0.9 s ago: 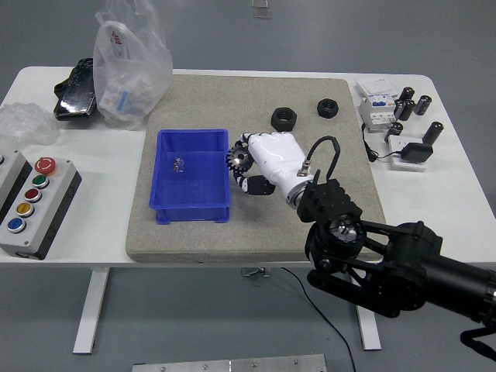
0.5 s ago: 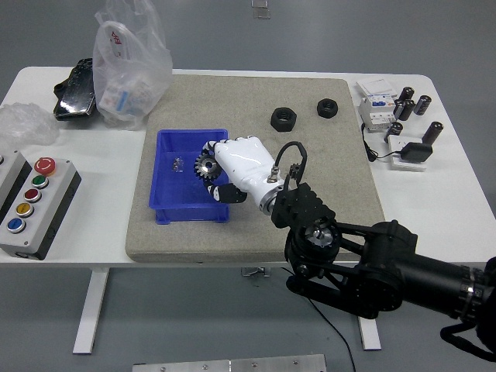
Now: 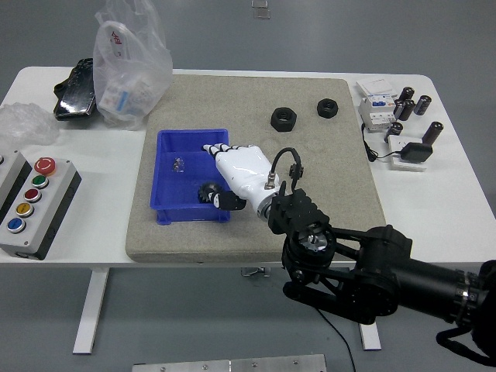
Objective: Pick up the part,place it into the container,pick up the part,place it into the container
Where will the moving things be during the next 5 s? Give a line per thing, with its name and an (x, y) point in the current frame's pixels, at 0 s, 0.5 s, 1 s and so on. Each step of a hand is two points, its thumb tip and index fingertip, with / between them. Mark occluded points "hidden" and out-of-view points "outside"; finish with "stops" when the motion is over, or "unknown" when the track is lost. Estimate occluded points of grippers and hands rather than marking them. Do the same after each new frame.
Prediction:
small black gear: (296, 170) (296, 170) (295, 170) (291, 170) (279, 159) (226, 166) (197, 176) (208, 186) (213, 183) stops
white five-fingered robot hand: (208, 195)/(204, 147) (228, 179)/(236, 127) (277, 176)/(292, 141) (287, 178)/(294, 155) (280, 168)/(284, 150) (228, 175)/(231, 157) (199, 184)/(198, 163) (207, 185)/(201, 153) (215, 167)/(210, 138) (264, 109)/(262, 88) (331, 134)/(332, 116)

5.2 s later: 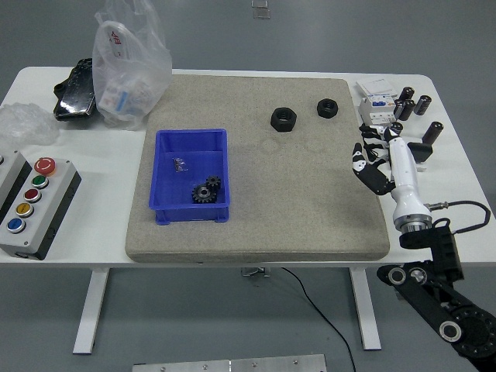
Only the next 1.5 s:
white five-fingered robot hand: (357, 144)/(360, 128) (377, 149)/(386, 124) (389, 151)/(396, 113) (385, 173)/(391, 126)

